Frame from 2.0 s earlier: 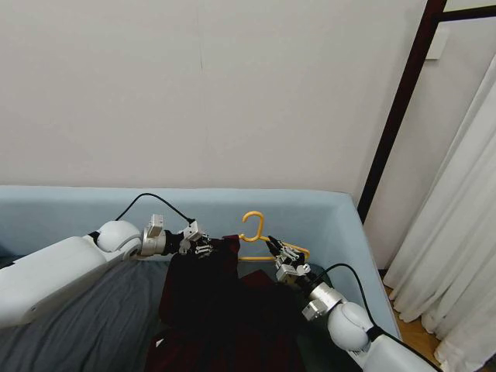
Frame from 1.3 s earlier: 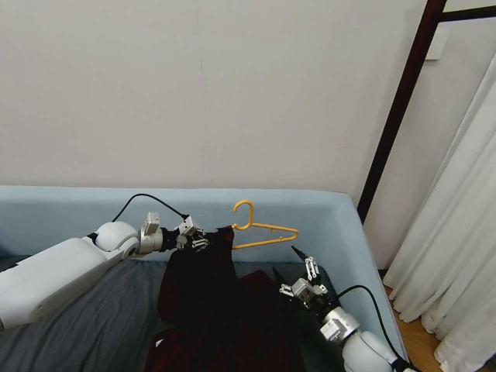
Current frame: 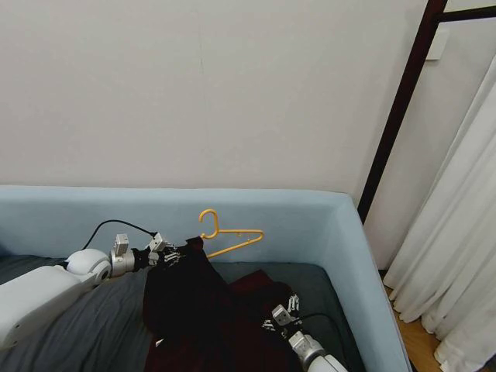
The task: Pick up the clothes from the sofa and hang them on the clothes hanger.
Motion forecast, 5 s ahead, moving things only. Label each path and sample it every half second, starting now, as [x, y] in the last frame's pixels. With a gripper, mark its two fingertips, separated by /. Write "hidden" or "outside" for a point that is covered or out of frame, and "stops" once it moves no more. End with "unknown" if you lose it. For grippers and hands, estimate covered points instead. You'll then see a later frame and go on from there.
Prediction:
dark red shirt: [218, 316] [212, 320] [209, 322] [208, 322] [208, 322] [209, 322] [211, 323] [212, 323] [213, 323] stops
yellow clothes hanger: [213, 242] [197, 251] [190, 254] [190, 253] [190, 253] [194, 255] [197, 256] [200, 257] [203, 258] [204, 258] [207, 263]
robot's left gripper: [192, 250]/[192, 251] [174, 260]/[175, 261] [168, 269]/[169, 270] [166, 266]/[167, 267] [167, 266]/[168, 267] [171, 267]/[172, 268] [174, 269]/[175, 270] [177, 268]/[178, 270] [181, 268]/[182, 270] [182, 268]/[182, 269] [184, 275]/[185, 276]
robot's right gripper: [282, 290]/[262, 307] [276, 293]/[256, 310] [262, 297]/[245, 317] [270, 301]/[258, 321] [270, 304]/[265, 313] [272, 291]/[259, 306] [274, 293]/[253, 303] [290, 288]/[271, 291] [281, 292]/[273, 294] [275, 295]/[275, 295] [286, 283]/[286, 283]

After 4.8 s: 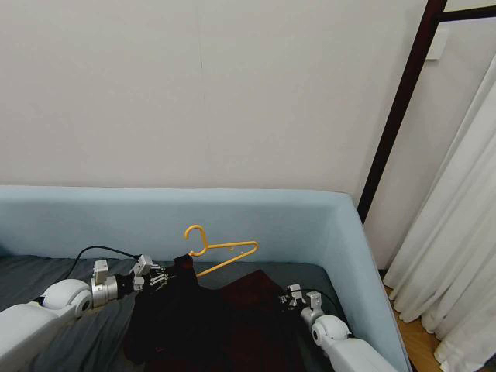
dark red shirt: [214, 323] [220, 323] [226, 322] [233, 322] [242, 314] [252, 308] [257, 305] [257, 298] [257, 290] [250, 272] [251, 237]
yellow clothes hanger: [205, 259] [211, 270] [216, 283] [214, 298] [223, 291] [239, 272] [262, 266] [261, 242] [259, 218] [250, 188] [254, 152]
robot's left gripper: [181, 269]/[182, 271] [187, 278]/[187, 279] [189, 290]/[190, 292] [188, 302]/[188, 304] [199, 297]/[199, 299] [214, 271]/[215, 273] [237, 280]/[238, 282] [246, 287]/[246, 288] [245, 240]/[246, 241] [228, 197]/[229, 198] [228, 160]/[229, 161]
robot's right gripper: [279, 291]/[279, 291] [289, 270]/[289, 270] [303, 255]/[303, 255] [315, 242]/[315, 243] [317, 224]/[317, 224] [320, 216]/[320, 216] [327, 209]/[327, 209] [325, 207]/[325, 207] [305, 215]/[305, 215] [289, 243]/[289, 243] [289, 260]/[289, 260]

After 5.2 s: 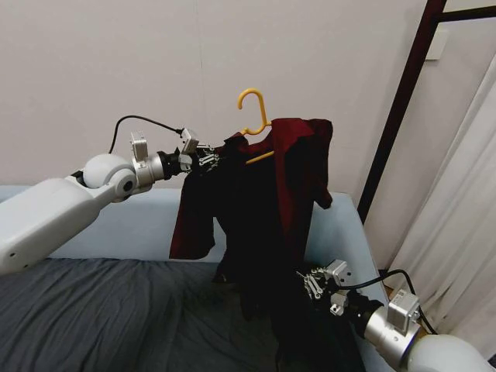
dark red shirt: [254, 221] [277, 225] [278, 225] [278, 226] [280, 228] [284, 231] [288, 234] [290, 235] [291, 230] [291, 226] [286, 228]
yellow clothes hanger: [260, 138] [289, 139] [291, 145] [294, 150] [297, 154] [301, 158] [305, 163] [307, 162] [305, 154] [305, 146] [301, 147]
robot's left gripper: [234, 150]/[236, 152] [256, 149]/[257, 151] [254, 146]/[254, 148] [251, 152]/[252, 155] [264, 165]/[265, 167] [271, 170]/[272, 172] [271, 172]/[272, 174] [270, 170]/[271, 172] [274, 164]/[275, 167] [272, 152]/[273, 154] [267, 154]/[267, 156]
robot's right gripper: [292, 262]/[292, 263] [302, 260]/[302, 260] [304, 252]/[291, 261] [346, 202]/[313, 209] [349, 197]/[320, 194] [344, 189]/[322, 186] [338, 188]/[331, 188] [340, 183]/[340, 183] [328, 182]/[328, 183] [323, 194]/[323, 194] [318, 213]/[309, 220]

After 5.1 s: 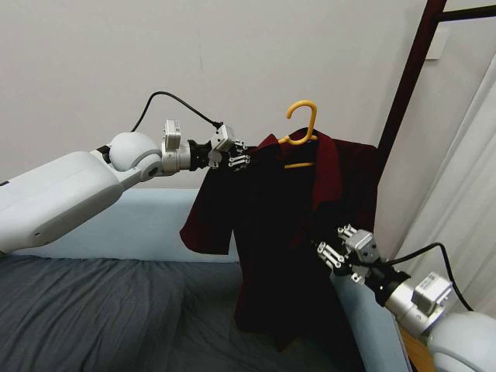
dark red shirt: [285, 229] [266, 228] [273, 239] [281, 249] [287, 259] [289, 262] [292, 263] [294, 257] [305, 247] [308, 241] [308, 240]
yellow clothes hanger: [300, 147] [270, 150] [280, 166] [289, 182] [296, 196] [297, 201] [298, 204] [300, 196] [311, 179] [316, 169] [314, 168]
robot's left gripper: [265, 153]/[266, 155] [240, 155]/[240, 158] [242, 174]/[243, 176] [261, 186]/[261, 188] [266, 194]/[266, 197] [266, 199]/[266, 202] [266, 200]/[266, 203] [264, 181]/[266, 192] [247, 166]/[253, 197] [239, 161]/[260, 189] [253, 168]/[283, 183]
robot's right gripper: [317, 225]/[305, 235] [329, 213]/[300, 235] [355, 181]/[327, 206] [362, 191]/[340, 217] [363, 199]/[345, 227] [354, 212]/[345, 226] [348, 218]/[346, 221] [351, 208]/[349, 210] [361, 195]/[359, 197] [368, 187]/[366, 188] [361, 189]/[359, 191]

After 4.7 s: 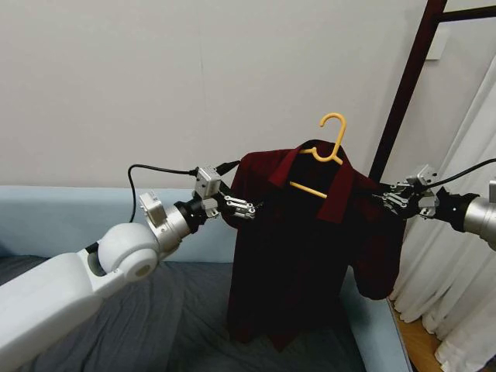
dark red shirt: [308, 239] [307, 240] [302, 240] [304, 239] [307, 237] [312, 234] [316, 231] [324, 228] [344, 222] [364, 217] [390, 201]
yellow clothes hanger: [318, 167] [311, 169] [308, 169] [310, 170] [313, 170] [320, 165] [326, 159] [335, 153] [352, 142] [370, 131] [404, 111]
robot's left gripper: [244, 164]/[272, 186] [256, 167]/[284, 178] [268, 171]/[283, 177] [277, 172]/[277, 172] [291, 165]/[291, 165] [285, 177]/[295, 181] [241, 187]/[270, 199] [188, 211]/[220, 218] [159, 260]/[193, 266] [153, 295]/[190, 298] [160, 306]/[197, 310]
robot's right gripper: [366, 187]/[364, 189] [357, 190]/[355, 192] [356, 190]/[354, 192] [357, 191]/[355, 192] [356, 193]/[354, 195] [357, 190]/[355, 192] [368, 185]/[365, 186] [374, 182]/[371, 183] [387, 177]/[384, 178] [417, 157]/[413, 159] [454, 139]/[449, 140]

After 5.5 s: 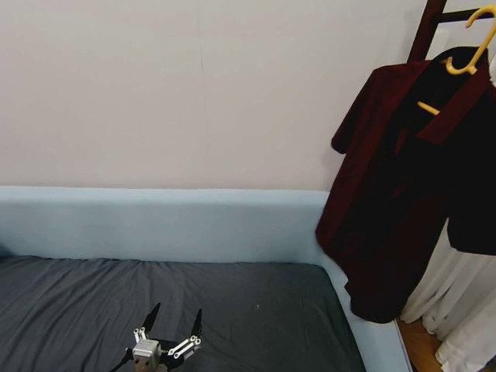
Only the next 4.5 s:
dark red shirt: [422, 175] [443, 170] [457, 178] [455, 179] [453, 180] [452, 176] [451, 170] [462, 180] [465, 182] [454, 173]
yellow clothes hanger: [449, 82] [492, 67] hidden hidden [494, 77] hidden hidden hidden hidden hidden

